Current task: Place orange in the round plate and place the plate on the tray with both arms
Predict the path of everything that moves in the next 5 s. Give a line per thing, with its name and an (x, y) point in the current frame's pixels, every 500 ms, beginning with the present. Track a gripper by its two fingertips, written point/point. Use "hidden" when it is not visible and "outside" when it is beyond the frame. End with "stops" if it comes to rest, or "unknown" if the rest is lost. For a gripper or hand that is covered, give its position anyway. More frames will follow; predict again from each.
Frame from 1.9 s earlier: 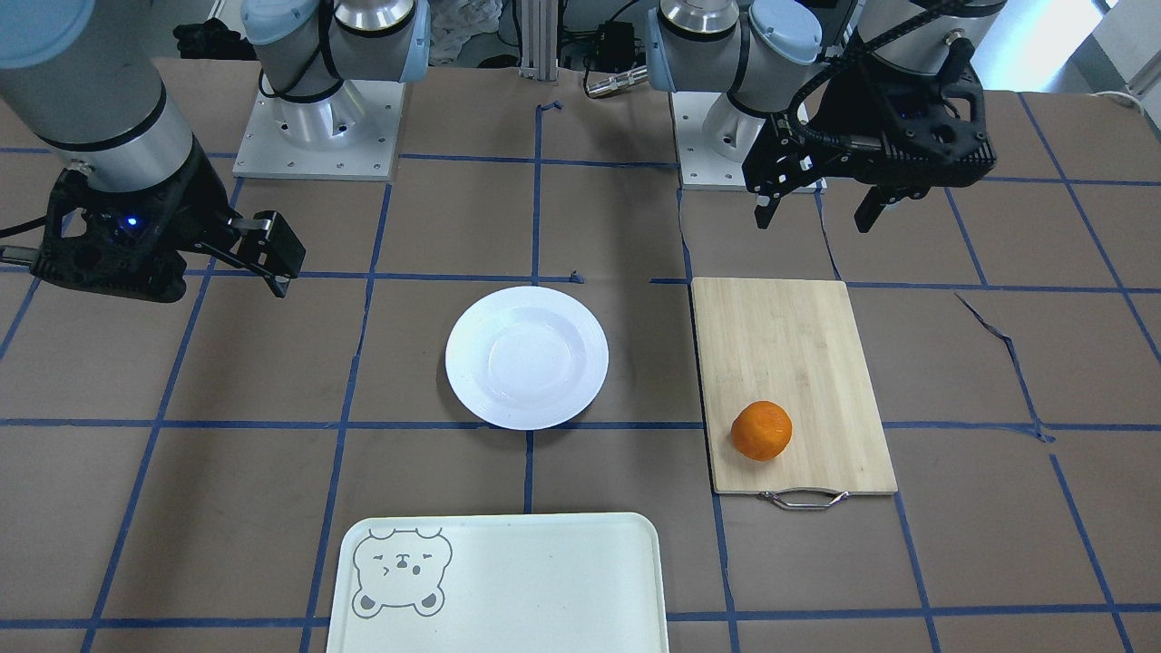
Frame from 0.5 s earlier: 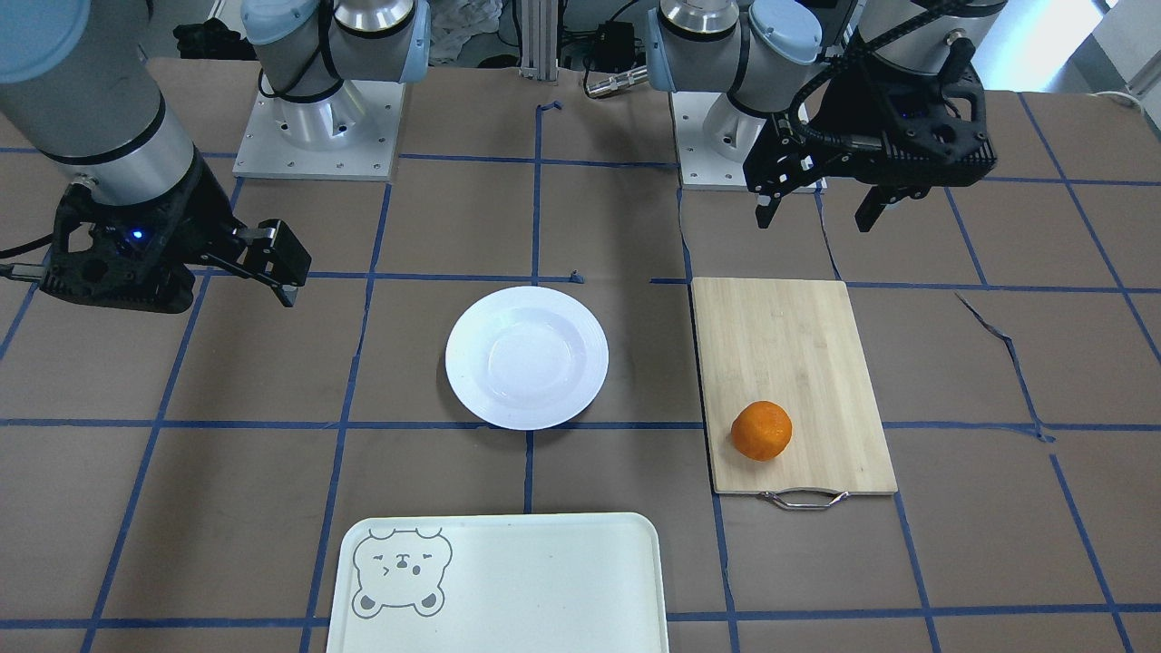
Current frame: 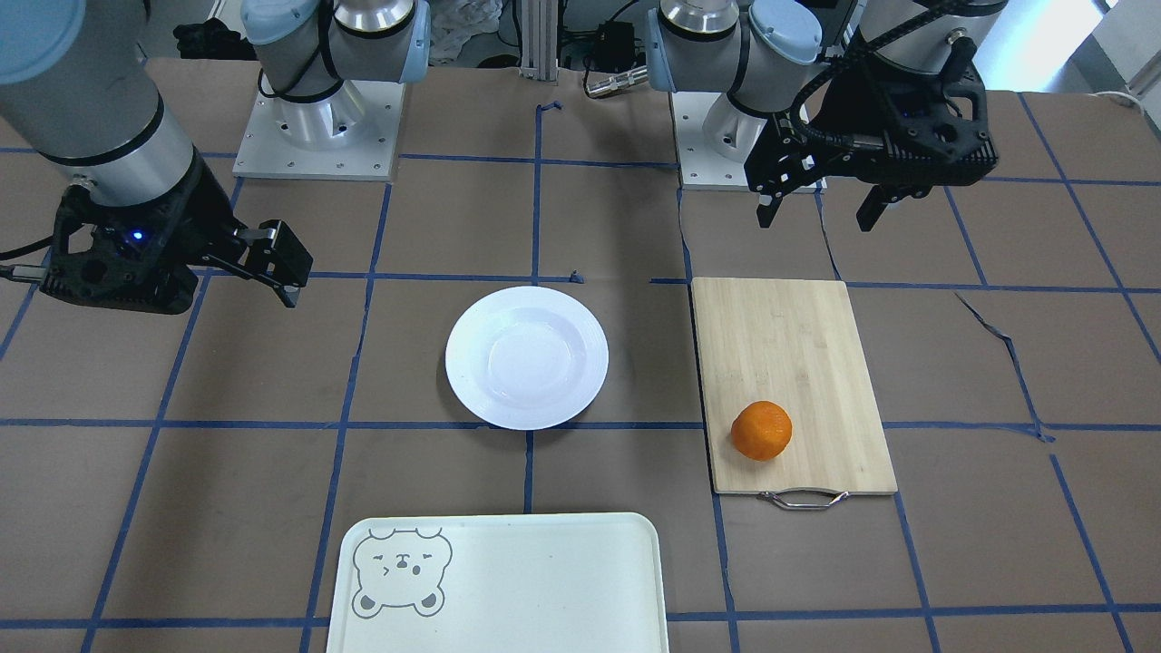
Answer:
orange fruit: (762, 430) (762, 430) (762, 430) (762, 430) (762, 430) (756, 428) (659, 391) (599, 376) (542, 363) stops
robot's left gripper: (858, 226)/(767, 223) (849, 252)/(760, 249) (810, 374)/(732, 373) (794, 425)/(724, 426) (787, 429)/(722, 427) (776, 428)/(725, 427) (690, 393)/(638, 391) (581, 352)/(531, 344) (576, 357)/(519, 346) (618, 345)/(547, 337) (662, 269)/(572, 257)
robot's right gripper: (292, 300)/(198, 291) (289, 294)/(195, 284) (286, 297)/(192, 287) (287, 299)/(193, 290) (286, 300)/(192, 291) (282, 302)/(188, 292) (245, 307)/(153, 293) (230, 309)/(140, 293) (231, 309)/(142, 293) (234, 313)/(146, 296) (283, 338)/(205, 326)

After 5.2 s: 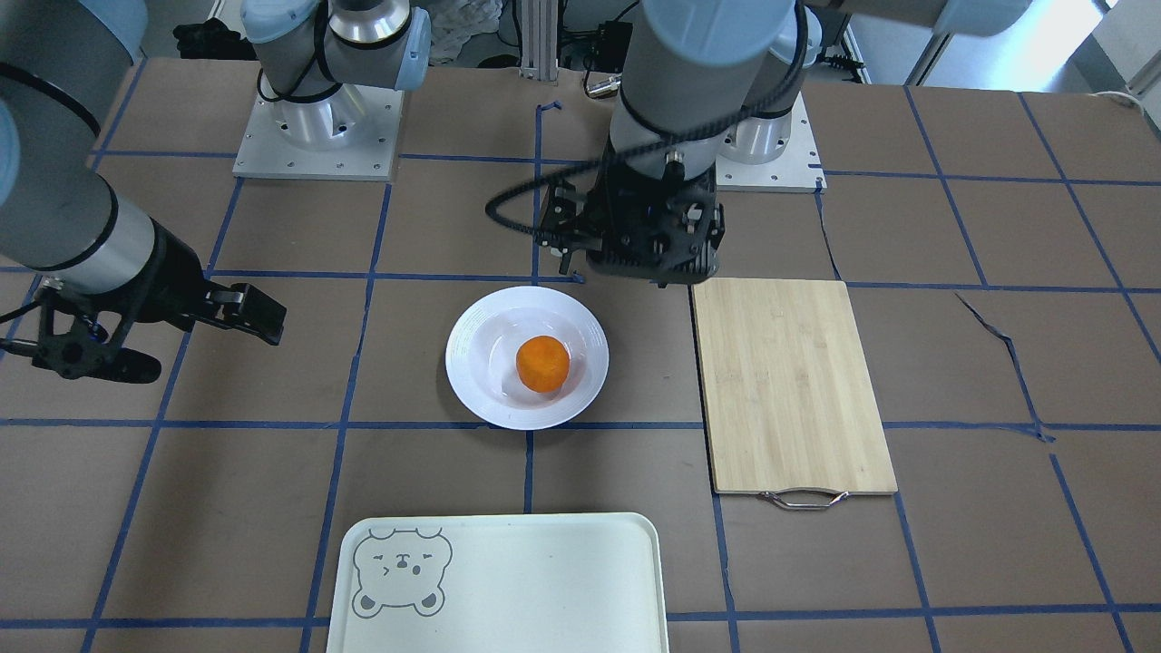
orange fruit: (542, 363) (542, 363) (542, 363) (542, 363) (542, 363) (542, 363) (545, 365) (551, 370) (549, 403) (544, 463) (542, 544)
round white plate: (526, 357) (526, 357) (526, 357) (526, 357) (526, 357) (526, 357) (528, 359) (533, 362) (530, 395) (523, 455) (519, 533)
robot's left gripper: (684, 237)/(592, 223) (740, 253)/(647, 241) (808, 249)/(716, 239) (839, 236)/(747, 233) stops
robot's right gripper: (323, 351)/(251, 345) (391, 375)/(332, 380) (443, 378)/(394, 392) (485, 365)/(440, 384) (491, 363)/(453, 380) (490, 366)/(460, 379) (495, 364)/(471, 375) (489, 370)/(484, 373) (482, 395)/(478, 397) (467, 468)/(462, 470) (457, 579)/(453, 581)

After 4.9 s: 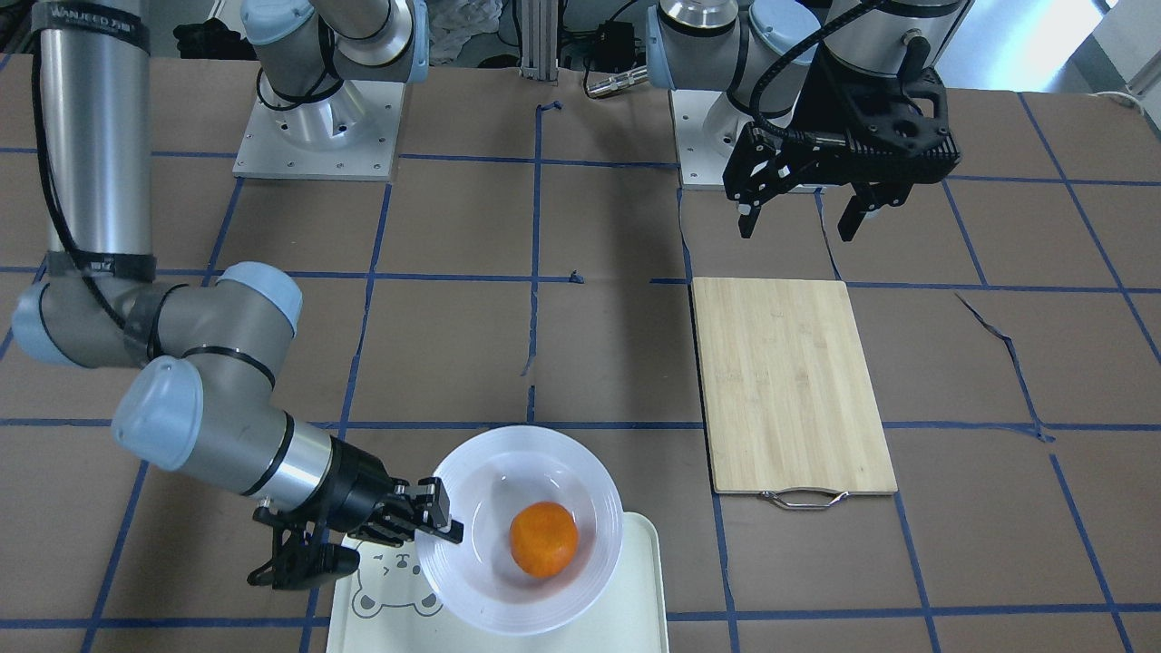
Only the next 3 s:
orange fruit: (542, 539) (541, 579) (539, 617) stops
round white plate: (519, 530) (519, 560) (519, 588) stops
robot's right gripper: (458, 569)/(453, 570) (460, 608)/(456, 609) (463, 609)/(451, 611) (437, 617)/(382, 624) (361, 511)/(280, 511) (311, 364)/(218, 360) (307, 317)/(214, 312)

